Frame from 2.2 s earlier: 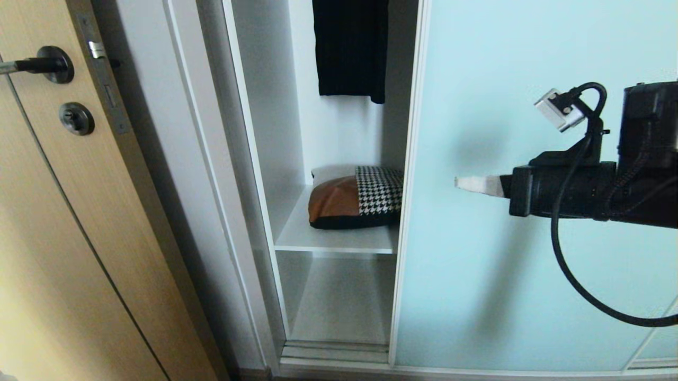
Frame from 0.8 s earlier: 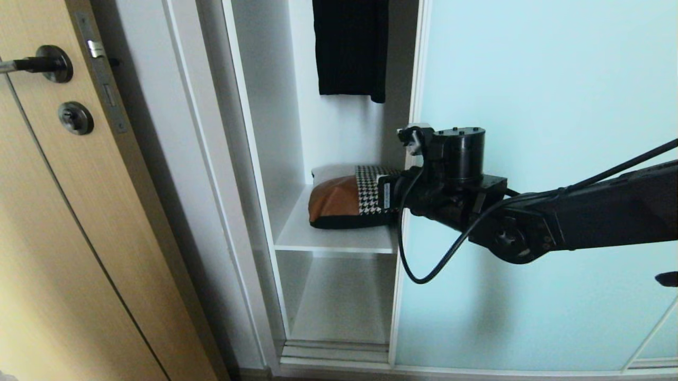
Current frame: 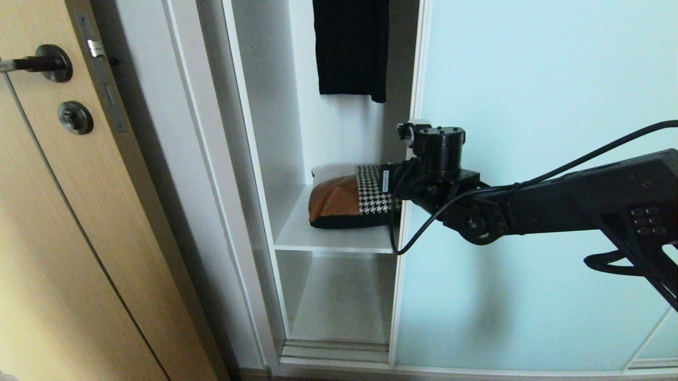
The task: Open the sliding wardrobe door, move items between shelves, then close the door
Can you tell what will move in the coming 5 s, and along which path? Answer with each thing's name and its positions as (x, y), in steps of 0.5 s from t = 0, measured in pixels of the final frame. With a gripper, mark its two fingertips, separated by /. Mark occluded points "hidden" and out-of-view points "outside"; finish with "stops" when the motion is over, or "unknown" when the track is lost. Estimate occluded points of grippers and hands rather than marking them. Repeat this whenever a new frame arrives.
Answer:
light blue sliding wardrobe door: (540, 184) (541, 184) (544, 185) (553, 187) (564, 190) (573, 193) (582, 196) (591, 200) (606, 212) (615, 232) (622, 253)
robot's right gripper: (394, 167)/(394, 167) (404, 163)/(404, 163) (413, 163)/(413, 163) (423, 161)/(424, 162) (439, 162)/(440, 162) (463, 160)/(464, 160) (477, 160)/(477, 160) (502, 154)/(503, 154) (519, 156)/(520, 157) (508, 149)/(509, 149) (561, 174)/(562, 174)

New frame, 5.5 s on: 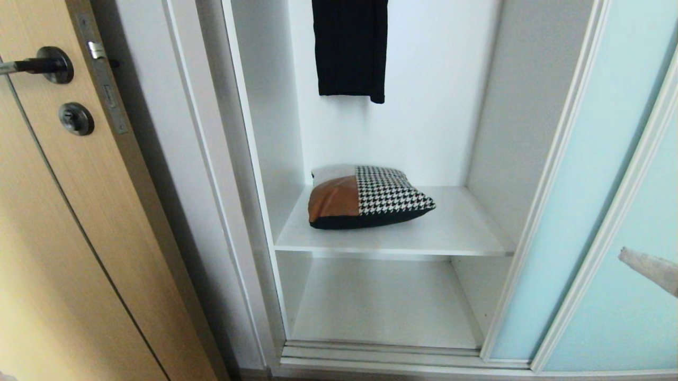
robot's right gripper: (625, 253)/(626, 253) outside outside outside outside outside outside outside stops

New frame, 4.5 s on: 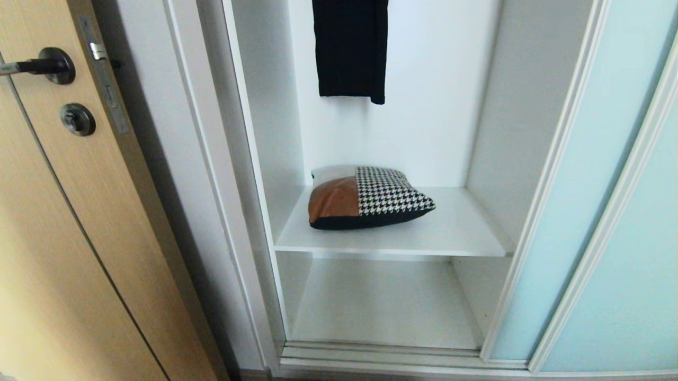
light blue sliding wardrobe door: (628, 269) (628, 269) (633, 292) (638, 310) stops

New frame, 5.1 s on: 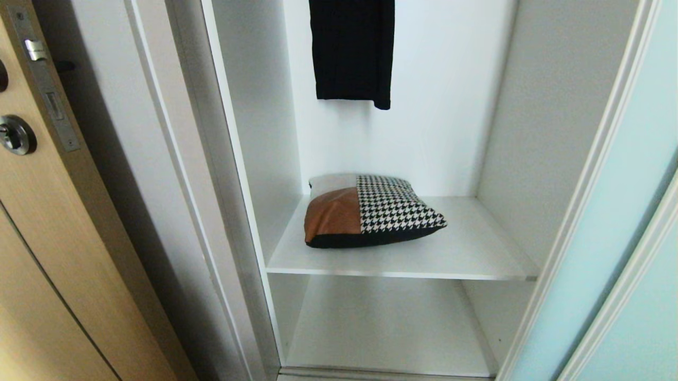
robot's right gripper: outside (590, 149)/(591, 149) (470, 179)/(471, 179) (448, 200)/(453, 202) (437, 214)/(457, 224) (423, 211)/(446, 222) (428, 216)/(453, 227) (432, 213)/(457, 226) (422, 217)/(445, 227) (420, 214)/(442, 224) (424, 214)/(437, 219)

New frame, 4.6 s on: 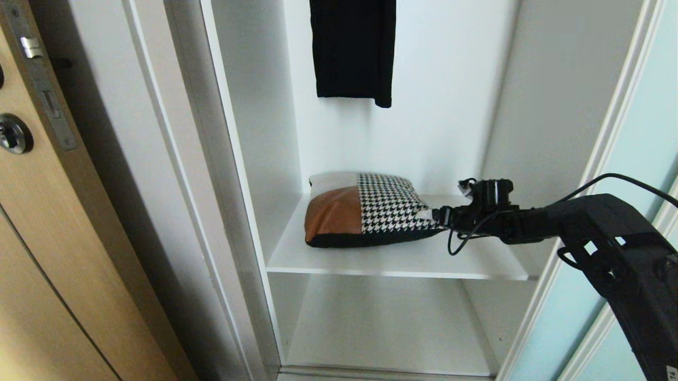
brown and houndstooth patchwork cushion: (367, 212) (366, 212) (366, 212) (371, 215) (387, 223) (391, 227) (393, 229) (396, 231) stops
robot's left gripper: outside outside outside outside outside outside outside outside outside outside (87, 209)/(88, 210)
robot's right gripper: (420, 213)/(443, 223) (425, 214)/(436, 219) (430, 219)/(431, 219) (438, 231)/(439, 231) (458, 246)/(459, 246) (464, 250)/(465, 250) (466, 249)/(467, 249) (472, 258)/(473, 258) stops

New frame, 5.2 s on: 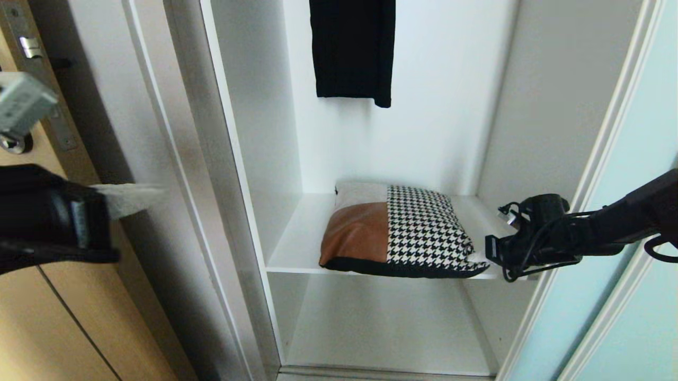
robot's left gripper: (160, 192)/(161, 192) (270, 219)/(271, 219) (295, 255)/(303, 255) (298, 265)/(325, 265) (305, 257)/(336, 255) (311, 256)/(344, 254) (315, 246)/(347, 245) (315, 250)/(347, 249) (318, 241)/(334, 240) (326, 243)/(328, 243) (331, 236)/(332, 236)

